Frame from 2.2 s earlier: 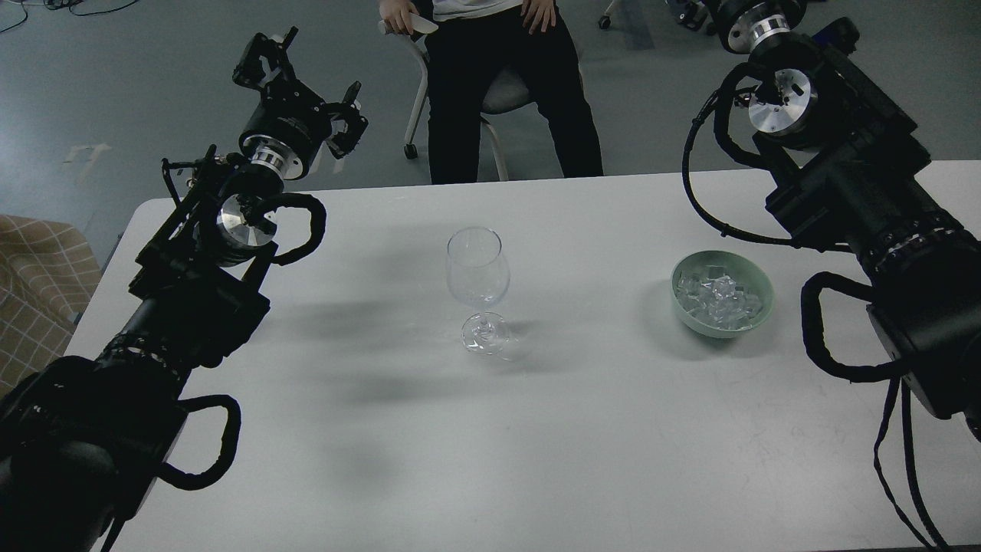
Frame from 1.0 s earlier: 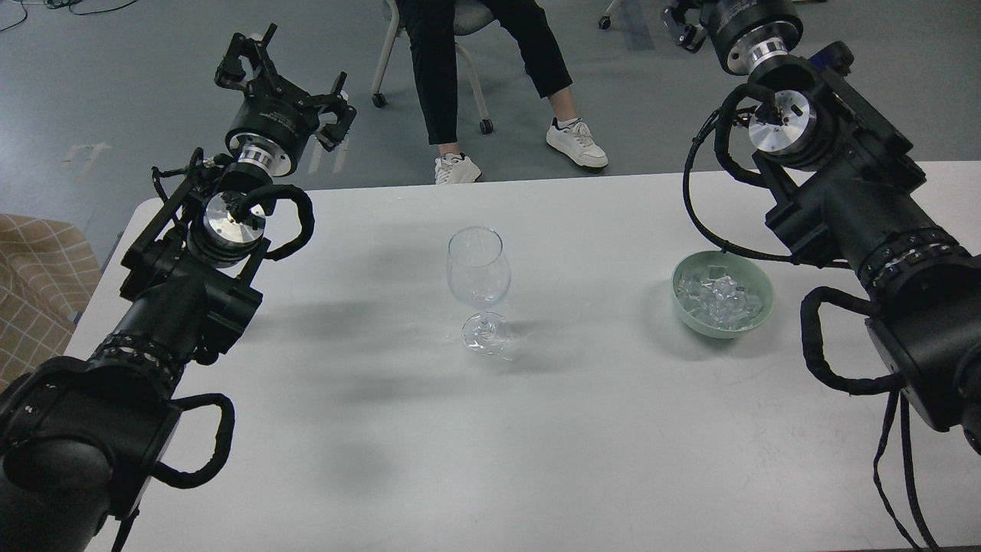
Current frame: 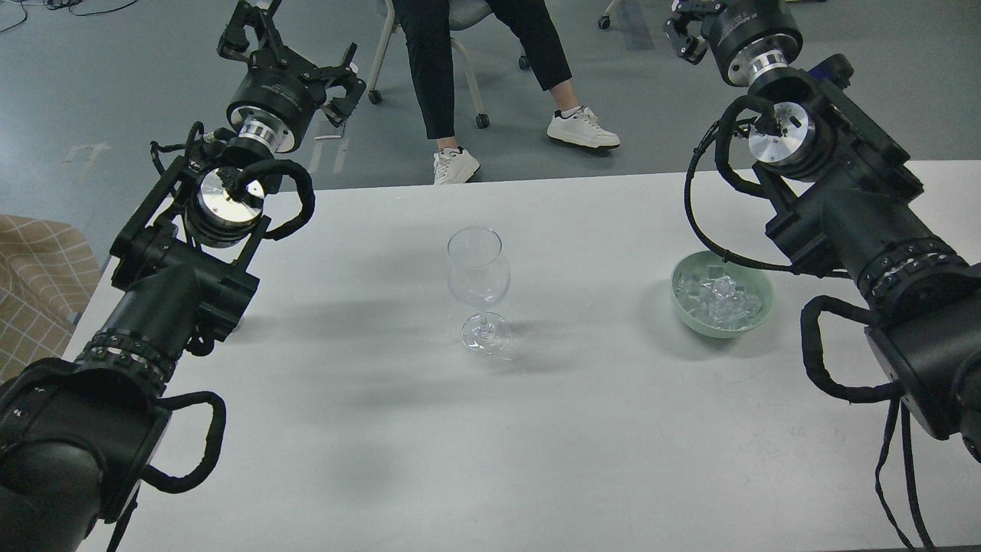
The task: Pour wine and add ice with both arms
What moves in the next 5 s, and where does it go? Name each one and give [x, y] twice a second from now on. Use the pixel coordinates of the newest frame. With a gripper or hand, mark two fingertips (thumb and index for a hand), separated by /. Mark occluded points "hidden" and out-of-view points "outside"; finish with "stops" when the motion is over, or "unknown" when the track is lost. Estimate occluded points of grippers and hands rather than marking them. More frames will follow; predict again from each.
left robot hand: [354, 44]/[280, 0] [304, 126]/[235, 88] [266, 229]/[203, 204] [227, 332]/[172, 320] [228, 326]/[186, 321] [223, 308]/[187, 304] [222, 297]/[188, 296] [225, 291]/[189, 291] [227, 287]/[185, 289] [226, 280]/[184, 285] [219, 270]/[190, 281]
right robot hand: [673, 3]/[731, 0] [676, 19]/[738, 1] [676, 39]/[741, 2] [676, 60]/[743, 3] [697, 60]/[763, 2] [701, 62]/[766, 2] [706, 63]/[771, 2] [710, 68]/[774, 7] [710, 74]/[774, 14] [710, 77]/[773, 18] [711, 81]/[774, 23]
robot's left gripper: outside/[347, 43] [193, 65]/[268, 102] [119, 211]/[198, 238] [176, 332]/[221, 340] [188, 321]/[223, 325] [181, 305]/[213, 308] [193, 292]/[225, 295] [186, 288]/[220, 289] [184, 288]/[227, 290] [184, 280]/[227, 281] [202, 270]/[217, 270]
robot's right gripper: outside outside/[681, 13] outside/[680, 27] [745, 2]/[685, 58] [761, 4]/[700, 59] [767, 5]/[706, 61] [773, 6]/[712, 61] [773, 10]/[712, 65] [774, 20]/[714, 74] stops

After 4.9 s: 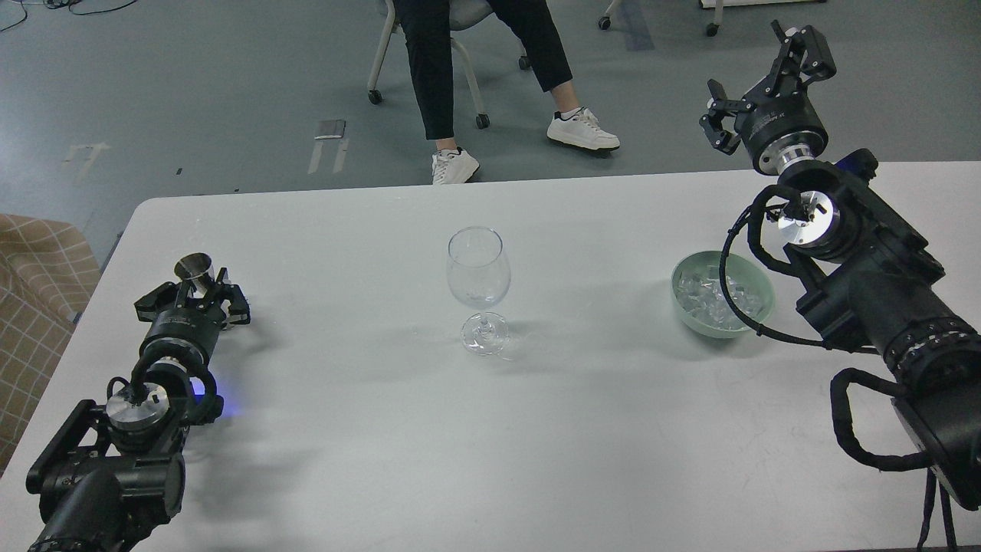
metal jigger: [204, 288] [196, 257] [199, 219] [252, 161] [324, 169] [392, 176] [418, 182] [421, 187] [420, 183] [436, 190] [436, 191]
left robot hand: [222, 271]/[189, 281] [213, 252]/[185, 262] [217, 215]/[188, 226] [276, 160]/[242, 172] [349, 172]/[312, 179] [410, 186]/[377, 183] [427, 200]/[398, 183] [426, 204]/[400, 182] [422, 196]/[397, 172] [431, 202]/[416, 172] [429, 203]/[418, 172]
right robot hand: [711, 81]/[774, 23] [710, 84]/[773, 25] [710, 87]/[772, 28] [714, 89]/[776, 29] [721, 92]/[783, 32] [727, 90]/[790, 30] [727, 89]/[789, 29] [727, 89]/[789, 29] [728, 93]/[791, 34] [734, 94]/[797, 34] [736, 94]/[800, 34]
robot's left gripper: [202, 270]/[217, 271] [189, 269]/[205, 269] [200, 206]/[214, 207] [271, 154]/[286, 158] [338, 161]/[350, 167] [409, 175]/[420, 183] [421, 169]/[431, 179] [422, 172]/[432, 183] [417, 163]/[425, 174] [431, 165]/[437, 177] [425, 168]/[430, 181]
robot's right gripper: [774, 27]/[715, 80] [774, 26]/[715, 80] [771, 33]/[712, 86] [777, 33]/[718, 87] [782, 32]/[722, 86] [790, 37]/[730, 90] [788, 35]/[729, 89] [789, 35]/[729, 88] [790, 39]/[731, 92] [798, 38]/[737, 91] [798, 39]/[738, 92]

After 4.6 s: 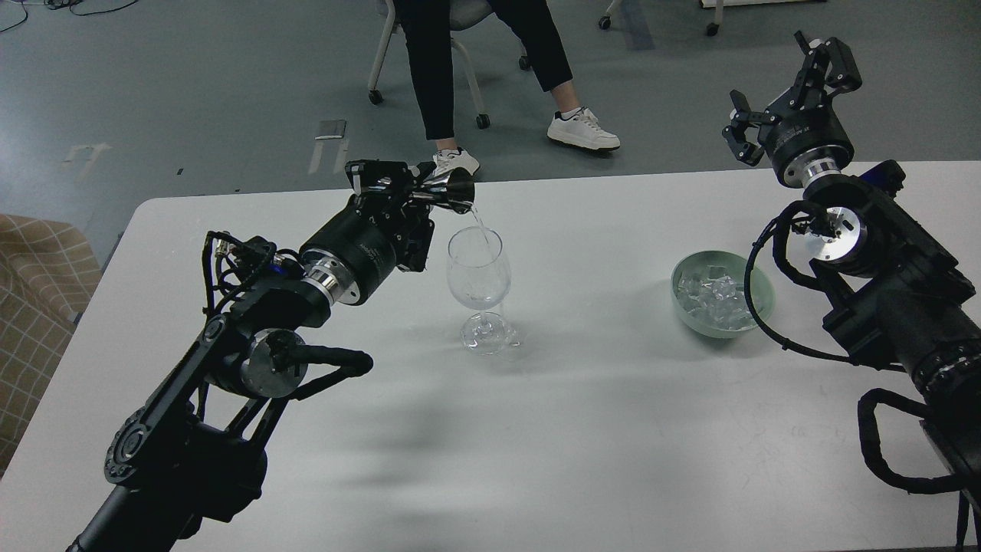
metal jigger: [437, 190] [436, 192] [432, 195] [427, 197] [432, 187] [424, 174] [354, 149] [200, 156] [166, 226] [187, 255] [191, 262]
left robot hand: [431, 202]/[417, 172] [428, 203]/[419, 172] [421, 204]/[418, 171] [412, 203]/[417, 167] [413, 192]/[426, 153] [405, 180]/[419, 139] [346, 161]/[342, 124] [216, 168]/[180, 157] [183, 219]/[145, 228] [206, 231]/[161, 236] [211, 222]/[159, 218]
right robot hand: [734, 94]/[797, 34] [737, 94]/[801, 34] [739, 95]/[804, 36] [740, 99]/[805, 40] [741, 100]/[805, 41] [744, 100]/[809, 41] [749, 101]/[813, 44] [754, 110]/[817, 53] stops
robot's left gripper: [431, 165]/[436, 177] [424, 166]/[429, 179] [427, 164]/[431, 177] [437, 165]/[437, 177] [428, 152]/[427, 163] [427, 138]/[425, 148] [323, 95]/[330, 108] [165, 149]/[181, 155] [154, 214]/[181, 219] [179, 227]/[209, 231] [172, 228]/[213, 234]
robot's right gripper: [798, 38]/[737, 91] [799, 38]/[739, 92] [804, 40]/[743, 93] [804, 44]/[744, 97] [804, 45]/[744, 98] [807, 47]/[747, 99] [818, 44]/[757, 97] [816, 54]/[756, 107] [816, 61]/[757, 113] stops

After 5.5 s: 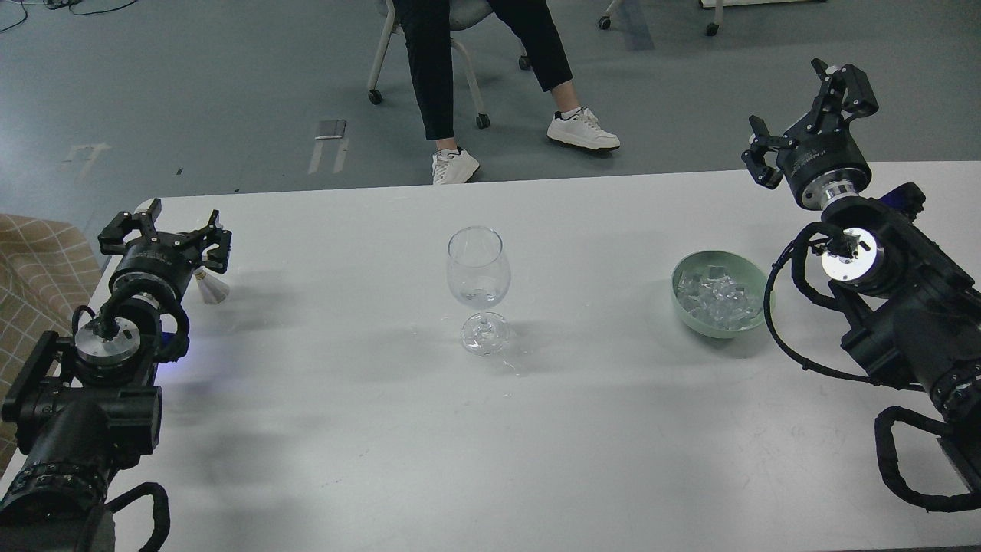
clear ice cube: [716, 285] [716, 285] [716, 285] [716, 285] [716, 285] [716, 285] [716, 285] [716, 285] [692, 212] [601, 196] [488, 215]
left robot hand: [216, 213]/[156, 201] [204, 135]/[123, 110] [224, 76]/[137, 30] [233, 89]/[148, 43] [249, 102]/[167, 59] [256, 113]/[176, 72] [255, 118]/[176, 77] [254, 123]/[176, 83] [249, 124]/[169, 83] [242, 121]/[161, 81] [235, 117]/[154, 79]
right robot hand: [753, 118]/[814, 60] [761, 90]/[816, 28] [780, 81]/[782, 27] [778, 165]/[724, 181] [761, 229]/[718, 248] [751, 266]/[715, 284] [738, 273]/[711, 284] [724, 279]/[709, 281] [698, 208]/[685, 203] [607, 192]/[593, 185] [494, 212]/[477, 204]
robot's left gripper: [155, 203]/[213, 213] [119, 104]/[197, 127] [138, 26]/[219, 69] [147, 46]/[226, 87] [174, 60]/[249, 99] [176, 73]/[250, 112] [178, 79]/[252, 116] [175, 88]/[248, 124] [169, 87]/[243, 123] [159, 83]/[235, 119] [151, 81]/[228, 116]
robot's right gripper: [815, 65]/[756, 117] [821, 17]/[760, 77] [773, 21]/[781, 74] [726, 187]/[775, 175] [738, 284]/[772, 264] [720, 289]/[752, 273] [708, 290]/[735, 277] [719, 285]/[719, 285] [707, 218]/[707, 218] [559, 169]/[559, 169] [461, 201]/[461, 201]

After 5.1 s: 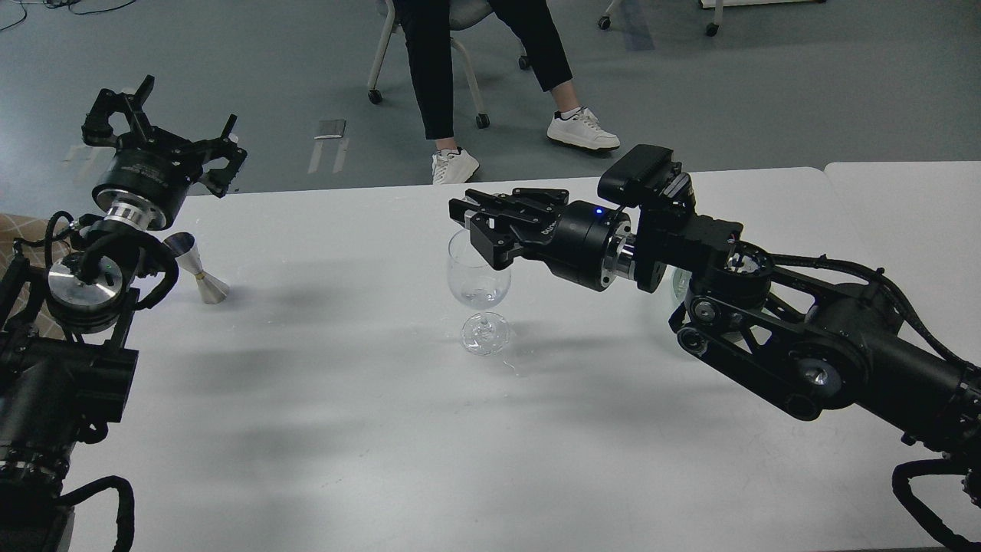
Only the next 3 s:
clear ice cube: [461, 219] [462, 226] [475, 272] [481, 288] stops
right robot hand: [468, 216]/[451, 209] [468, 223]/[450, 215] [471, 207]/[446, 218] [479, 135]/[429, 150] [529, 66]/[493, 57] [612, 19]/[623, 0] [685, 9]/[743, 0]
robot's left gripper: [150, 81]/[227, 115] [151, 86]/[228, 120] [151, 86]/[227, 121] [150, 85]/[227, 120] [157, 80]/[233, 116] [153, 57]/[232, 95] [156, 67]/[233, 103]
robot's right gripper: [459, 209]/[459, 209] [451, 223]/[465, 214] [447, 224]/[471, 208] [437, 181]/[488, 155] outside/[492, 45] outside outside

